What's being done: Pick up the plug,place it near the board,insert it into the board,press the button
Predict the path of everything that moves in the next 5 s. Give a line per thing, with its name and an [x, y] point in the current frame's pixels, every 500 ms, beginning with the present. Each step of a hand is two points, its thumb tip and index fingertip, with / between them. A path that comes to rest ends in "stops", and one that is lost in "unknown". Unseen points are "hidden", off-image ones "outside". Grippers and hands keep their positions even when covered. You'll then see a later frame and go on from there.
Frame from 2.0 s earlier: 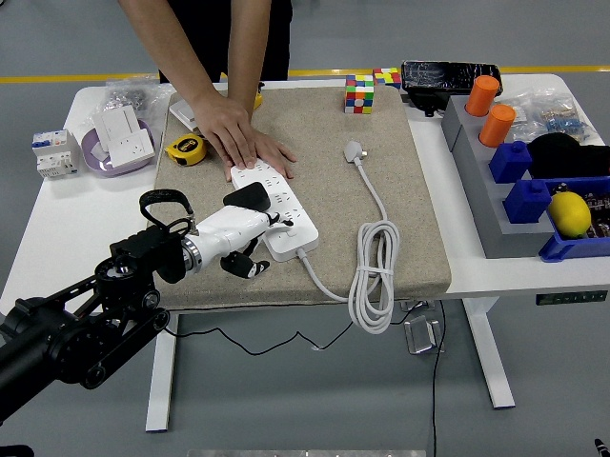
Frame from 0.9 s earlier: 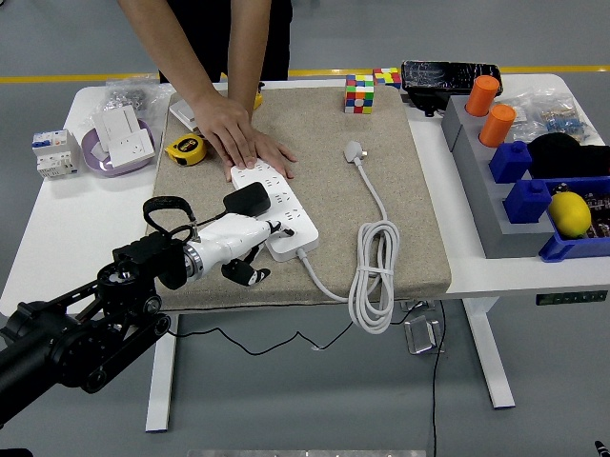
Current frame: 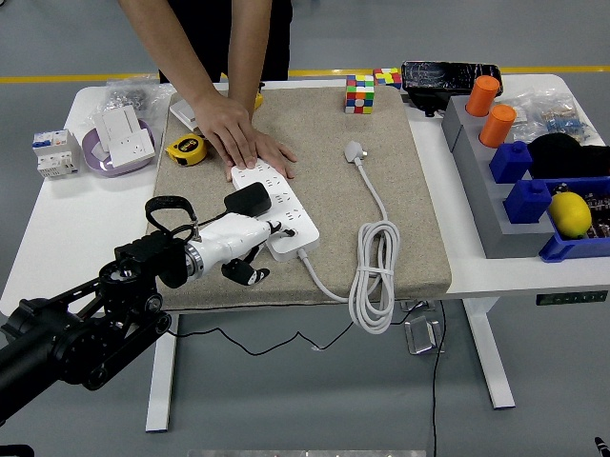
white and black robot hand: [268, 272]/[294, 233] [264, 265]/[288, 228] [260, 207]/[282, 155] [230, 136]/[228, 100] [195, 91]/[178, 57] [230, 125]/[208, 78] [252, 180]/[237, 125] [263, 210]/[253, 160] [259, 211]/[249, 167] [262, 214]/[249, 170] [263, 215]/[250, 178]

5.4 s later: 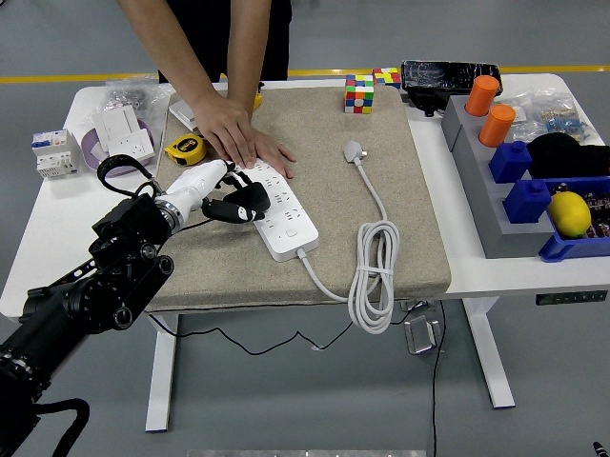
black power adapter plug: [247, 202] [247, 202] [247, 202] [247, 202] [248, 203] [247, 200] [244, 189] [215, 176] [189, 193] [189, 213] [191, 218]
white and black robot hand: [263, 215]/[251, 184] [259, 215]/[248, 187] [259, 209]/[248, 185] [261, 212]/[248, 187] [261, 212]/[249, 188] [260, 210]/[248, 185] [256, 201]/[244, 173] [228, 190]/[213, 160] [202, 205]/[185, 176] [202, 224]/[186, 196] [204, 229]/[189, 202]

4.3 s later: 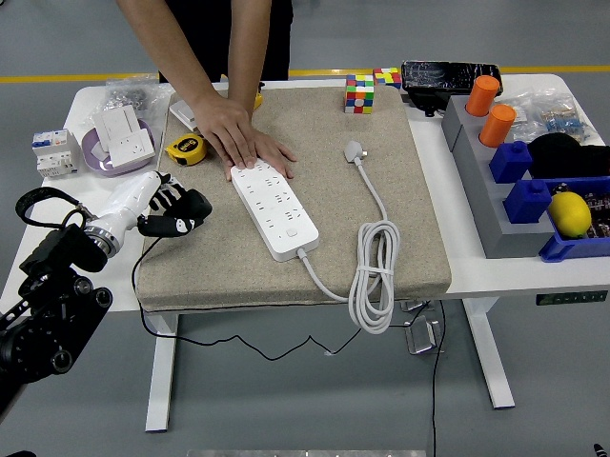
black power adapter plug: [188, 210] [190, 216] [193, 221] [193, 228] stops
white and black robot hand: [201, 222]/[185, 193] [203, 227]/[188, 199] [205, 231]/[191, 204] [204, 239]/[194, 208] [206, 189]/[182, 157] [82, 116]/[87, 85] [0, 115]/[37, 100] [0, 138]/[21, 114] stops
human hand on the left: [254, 155]/[251, 167] [254, 155]/[251, 167] [254, 155]/[251, 167] [254, 155]/[251, 167] [254, 155]/[251, 167] [254, 153]/[251, 165] [254, 152]/[251, 164] [245, 138]/[242, 150] [197, 68]/[201, 81] [169, 26]/[176, 40] outside

